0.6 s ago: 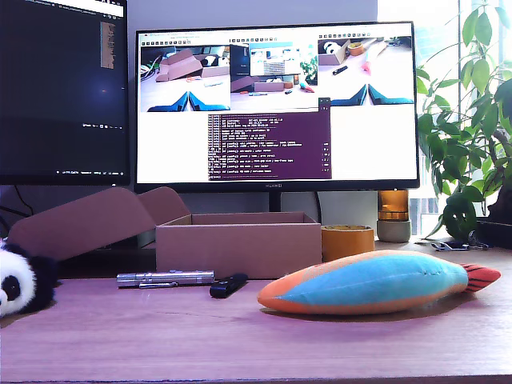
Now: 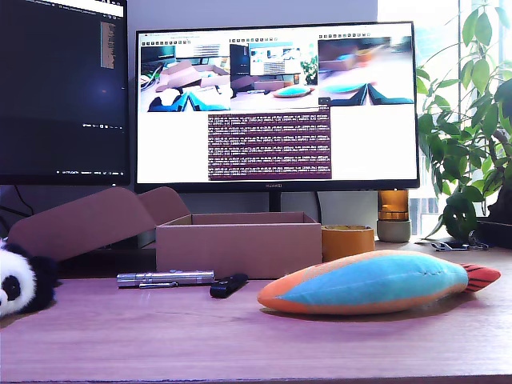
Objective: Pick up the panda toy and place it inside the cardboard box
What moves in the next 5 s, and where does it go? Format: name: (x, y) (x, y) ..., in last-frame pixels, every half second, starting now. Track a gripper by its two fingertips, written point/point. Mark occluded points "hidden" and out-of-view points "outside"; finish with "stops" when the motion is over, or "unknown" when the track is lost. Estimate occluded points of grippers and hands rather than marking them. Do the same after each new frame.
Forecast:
black and white plush panda: (18, 279) (18, 279) (18, 279) (18, 279) (18, 279) (17, 281) (16, 282) (11, 281) (7, 279) (15, 231) (65, 190)
right gripper: outside outside (453, 180)/(449, 165) (456, 182)/(452, 168) (458, 185)/(454, 170) (458, 186)/(454, 170) (458, 186)/(454, 170) (458, 185)/(454, 170) (458, 185)/(454, 170) (458, 185)/(454, 170) (459, 160)/(456, 147)

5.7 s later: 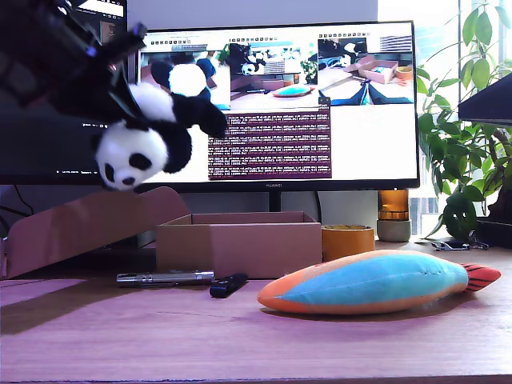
black and white plush panda: (152, 134) (188, 150) (223, 166) (231, 187) (232, 208) (233, 230) stops
left gripper: (144, 128)/(150, 122) (181, 147)/(187, 141) (219, 166)/(224, 159) (230, 169)/(234, 163) (235, 169)/(237, 164) (239, 168)/(241, 164) (221, 120)/(224, 117) (192, 97)/(195, 95) (120, 97)/(123, 94) (31, 92)/(34, 89) outside
right gripper: (459, 118)/(458, 107) (460, 122)/(459, 112) (461, 127)/(459, 117) (461, 128)/(459, 118) (461, 128)/(459, 118) (461, 128)/(459, 118) (477, 134)/(475, 125) outside outside outside outside

